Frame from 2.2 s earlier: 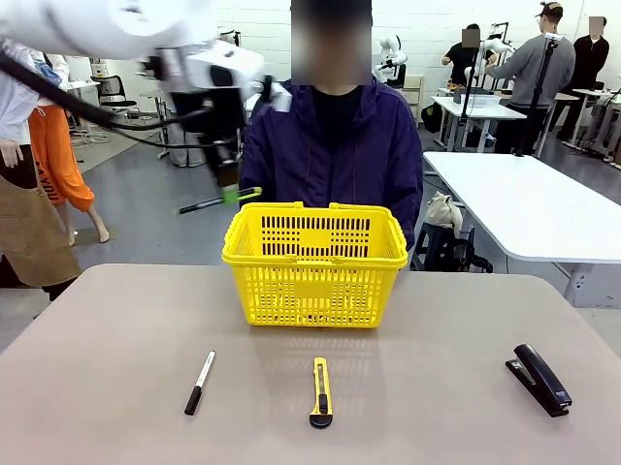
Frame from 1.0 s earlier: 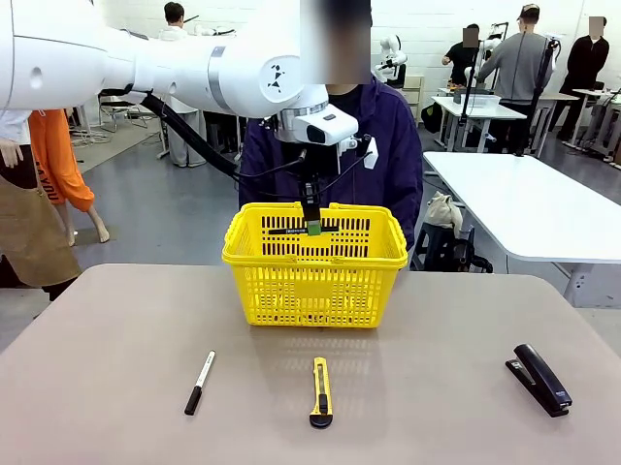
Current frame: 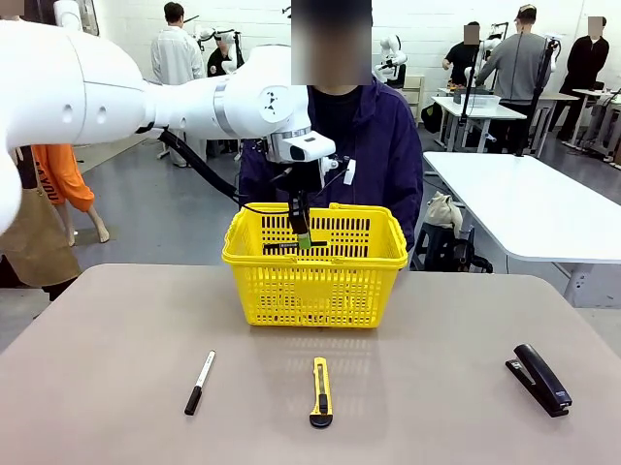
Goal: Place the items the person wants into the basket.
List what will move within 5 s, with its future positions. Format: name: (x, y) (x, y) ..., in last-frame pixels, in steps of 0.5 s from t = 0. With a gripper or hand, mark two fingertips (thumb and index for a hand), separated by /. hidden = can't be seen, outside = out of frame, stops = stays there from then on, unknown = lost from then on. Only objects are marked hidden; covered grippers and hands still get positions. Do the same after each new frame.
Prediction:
black pen: (295, 245) (296, 263) (297, 277) (298, 287) (299, 298) stops
robot's left gripper: (306, 248)/(307, 246) (306, 267)/(306, 265) (308, 275)/(309, 266) (308, 273)/(310, 258) (308, 271)/(309, 253) (305, 247)/(304, 227) (250, 202)/(248, 178) (189, 234)/(190, 205) (185, 238)/(186, 209) (186, 238)/(188, 208) (145, 223)/(157, 195)

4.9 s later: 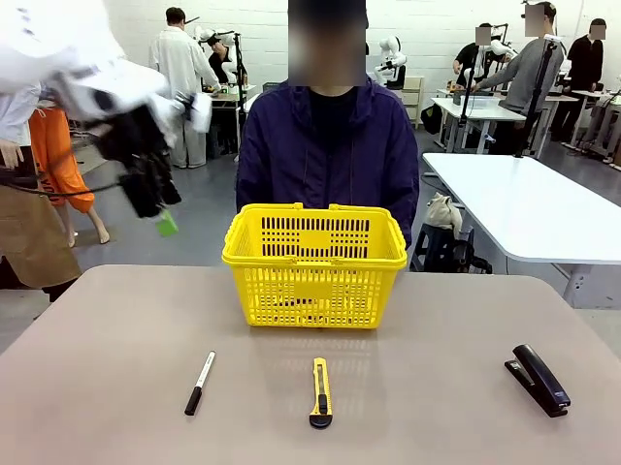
person's pointing hand: outside outside outside outside outside (199, 287)/(187, 320) (198, 296)/(186, 329) (195, 293)/(186, 325) (199, 290)/(191, 322) (208, 286)/(200, 318) (212, 281)/(203, 312)
robot's left gripper: (170, 232)/(176, 204) outside outside outside outside outside outside outside (41, 263)/(55, 237) (140, 322)/(111, 292) (163, 317)/(126, 295)

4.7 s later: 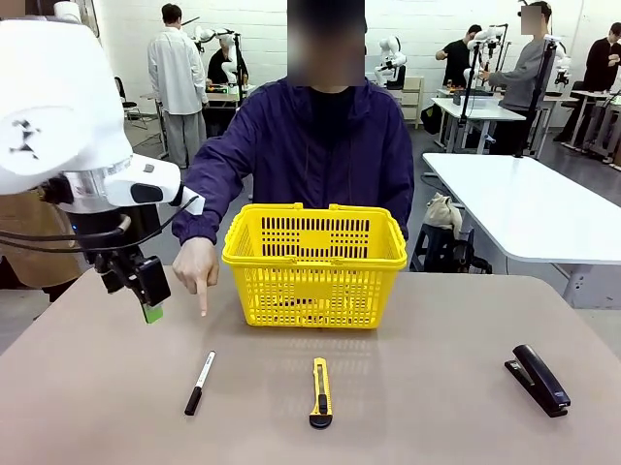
robot's left gripper: (152, 318)/(117, 291) (164, 318)/(127, 295) (162, 317)/(125, 294) (185, 342)/(140, 322) (213, 388)/(163, 374) (225, 393)/(177, 382) (222, 404)/(174, 397) (221, 398)/(173, 394) (204, 399)/(194, 398) (206, 395)/(197, 394) (203, 391)/(195, 390)

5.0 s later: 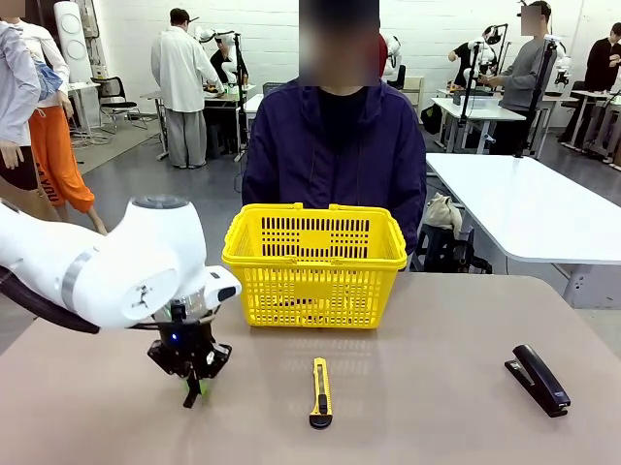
white marker with black cap: (200, 376) (146, 304) (128, 274) (129, 276) (156, 266) (255, 224) (298, 212) (302, 215) (305, 224) (309, 244) (308, 256)
robot's left gripper: (203, 391)/(195, 390) (144, 316)/(134, 314) (124, 287)/(114, 285) (123, 288)/(114, 285) (159, 272)/(151, 269) (269, 211)/(264, 207) (294, 221)/(290, 218) (295, 222)/(290, 218) (296, 231)/(292, 227) (300, 248)/(297, 245) (299, 262)/(297, 259)

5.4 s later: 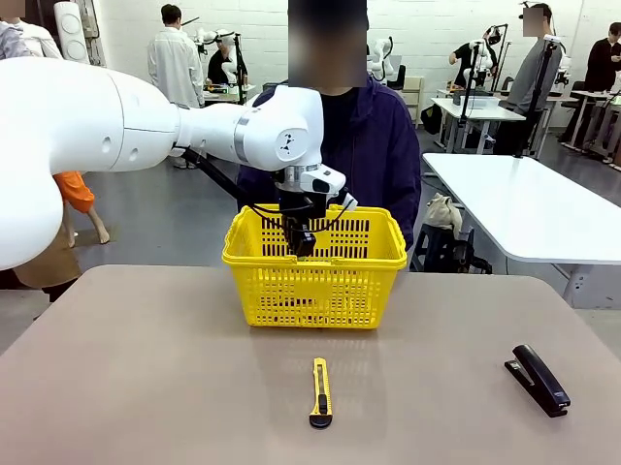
black pen: (300, 302) (300, 315) stops
white marker with black cap: (308, 265) (306, 280) stops
robot's left gripper: (301, 269)/(296, 262) (304, 269)/(295, 257) (306, 268)/(293, 248) (308, 244)/(292, 225) (245, 211)/(221, 189) (182, 253)/(157, 228) (184, 254)/(159, 229) (183, 253)/(159, 227) (52, 179)/(62, 161) outside outside

